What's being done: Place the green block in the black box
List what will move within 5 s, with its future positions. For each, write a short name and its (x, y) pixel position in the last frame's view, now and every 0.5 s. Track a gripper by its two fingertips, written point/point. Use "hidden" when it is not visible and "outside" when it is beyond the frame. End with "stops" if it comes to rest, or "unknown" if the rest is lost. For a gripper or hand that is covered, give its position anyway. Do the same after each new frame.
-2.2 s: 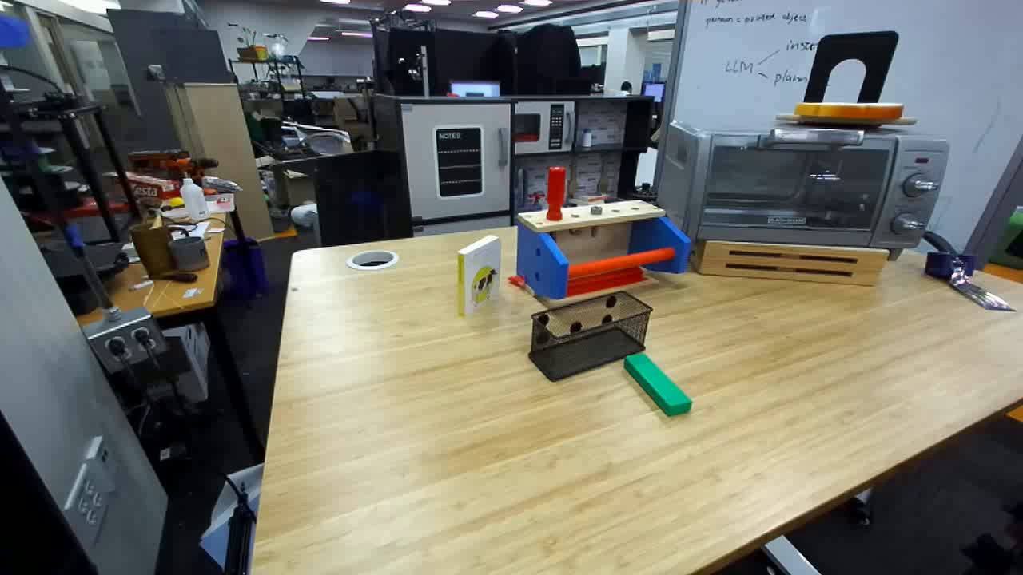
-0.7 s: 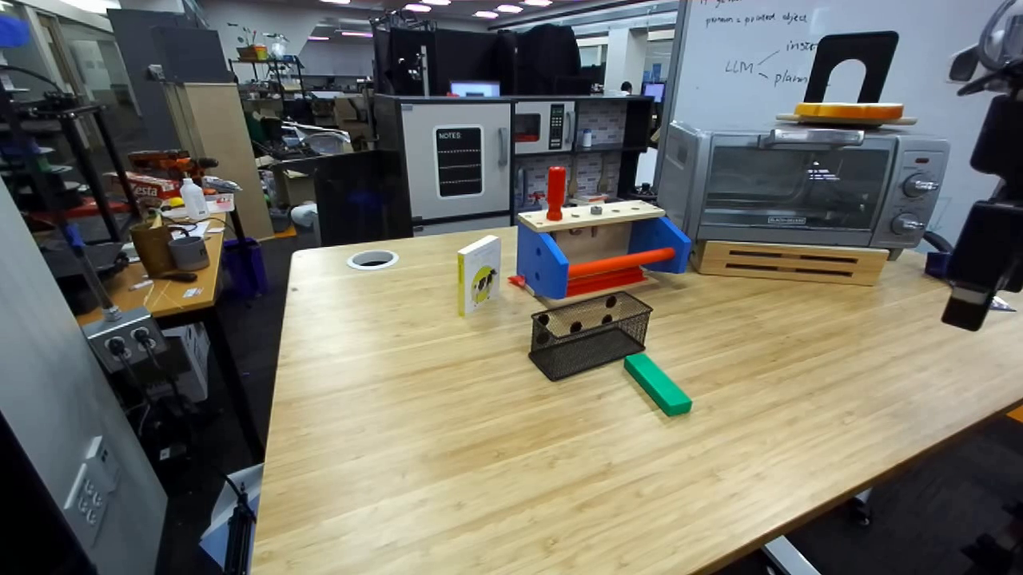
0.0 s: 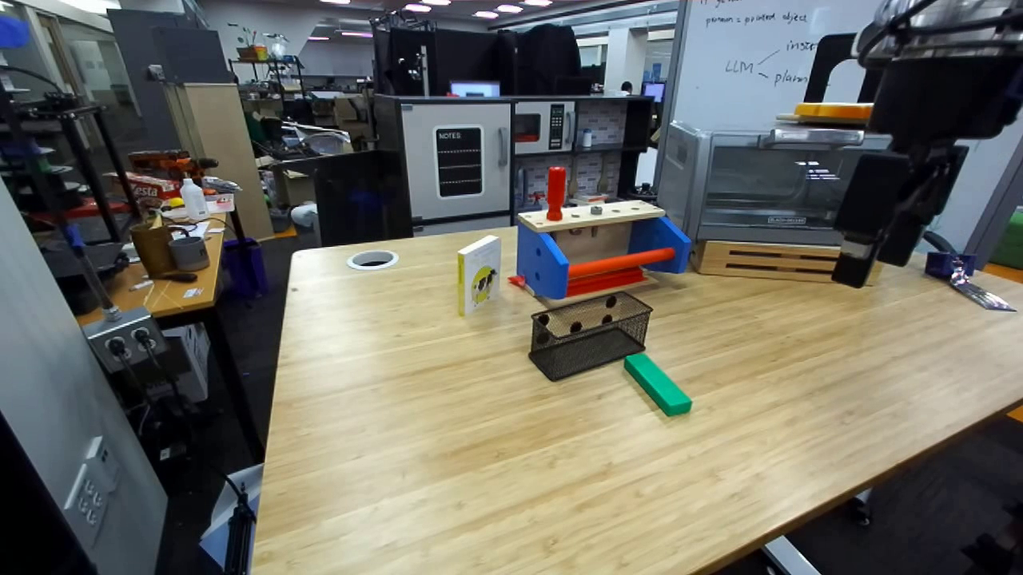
gripper: (885, 260)/(848, 280) (887, 261)/(849, 280) (884, 267)/(833, 279) (847, 283)/(784, 302) (787, 288)/(722, 312) (687, 309)/(628, 322) (699, 310)/(645, 329) (717, 315)/(666, 343) (719, 315)/(668, 344) (799, 344)/(726, 379) (735, 328)/(658, 355)

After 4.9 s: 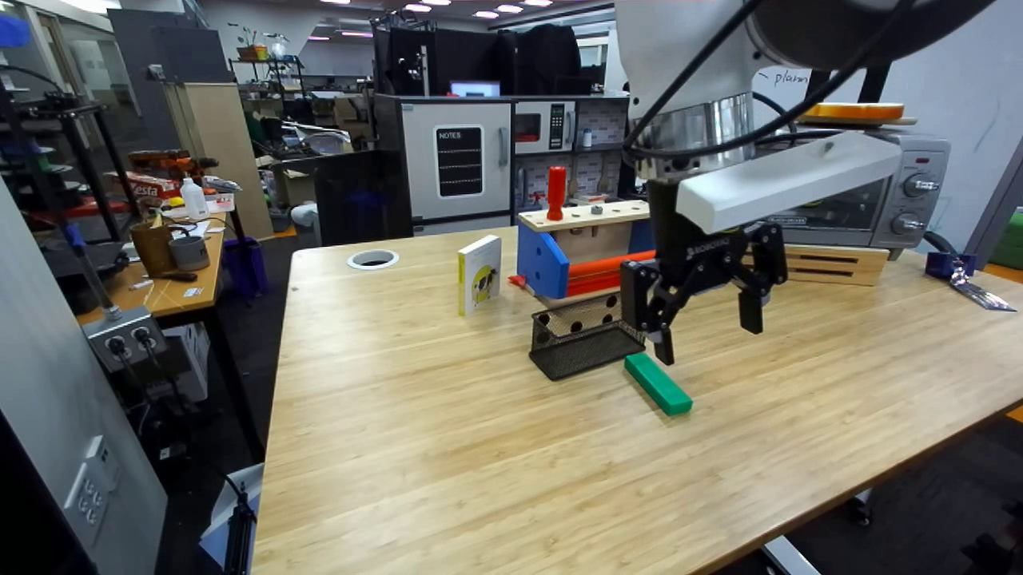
gripper: (743, 329)/(666, 358) (697, 340)/(623, 361) (677, 339)/(605, 355) (697, 340)/(627, 357) (696, 345)/(627, 361) (676, 355)/(610, 367) (682, 360)/(616, 373) (688, 366)/(622, 380) (690, 370)/(623, 383) stops

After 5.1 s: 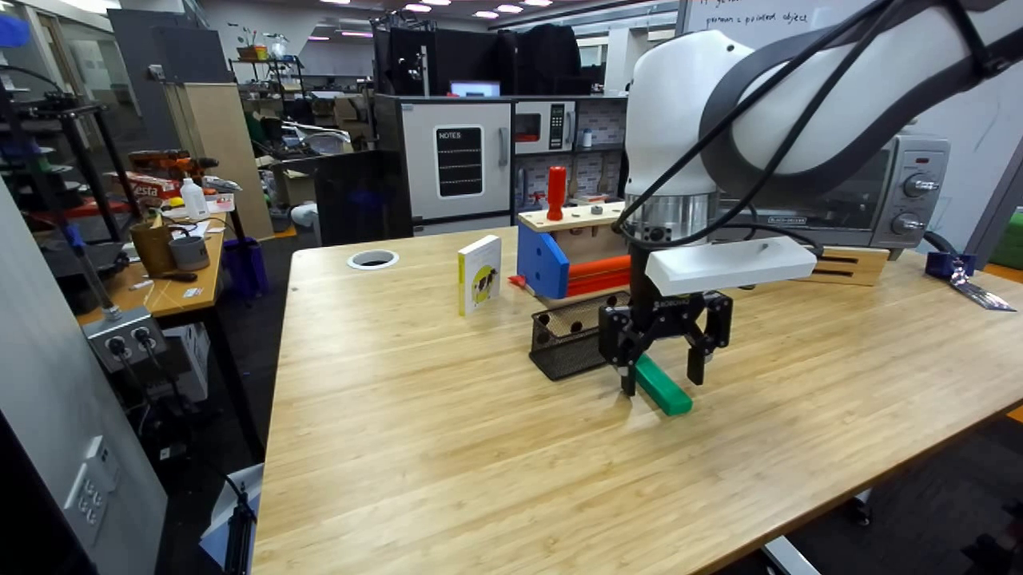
green block: (657, 383) (659, 385) (662, 385) (679, 373) (697, 357) (686, 325) (664, 309) (631, 303) (606, 293) (594, 289) (582, 285)
gripper: (690, 380)/(629, 390) (669, 386)/(643, 390) (671, 386)/(647, 390) (690, 375)/(664, 379) (709, 358)/(681, 363) (696, 326)/(669, 330) (678, 312)/(649, 316) (641, 306)/(611, 308) (620, 299)/(592, 300) (591, 293)/(565, 291) (579, 287)/(556, 283)

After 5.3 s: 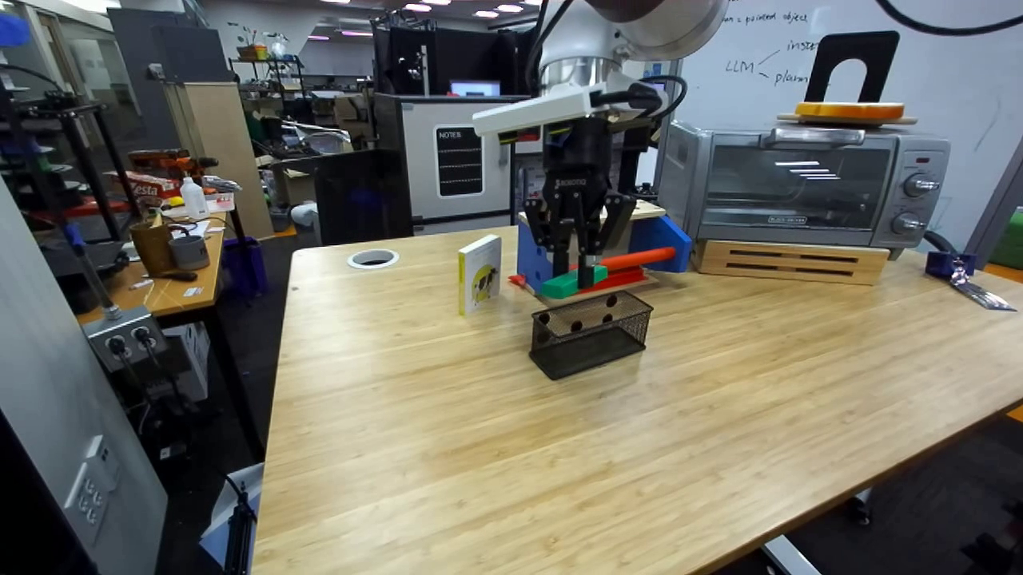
green block: (574, 283) (582, 292) (591, 301) (593, 306) (585, 304) (583, 310) (576, 323) (567, 334) stops
gripper: (583, 288)/(561, 285) (595, 295)/(576, 292) (603, 309)/(584, 306) (600, 314)/(581, 310) (590, 312)/(573, 308) (586, 320)/(570, 317) (590, 320)/(570, 315) (603, 316)/(561, 307) (606, 314)/(559, 305) (616, 308)/(549, 299) (686, 309)/(600, 310)

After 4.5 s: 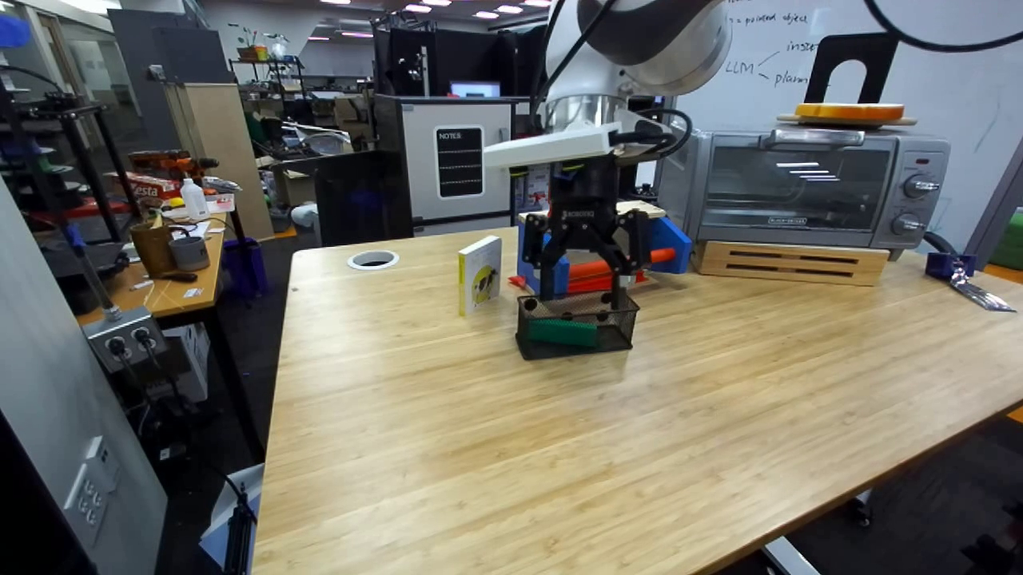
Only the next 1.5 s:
gripper: (613, 309)/(548, 301) (678, 306)/(593, 306) (807, 335)/(717, 349) (832, 339)/(742, 352)

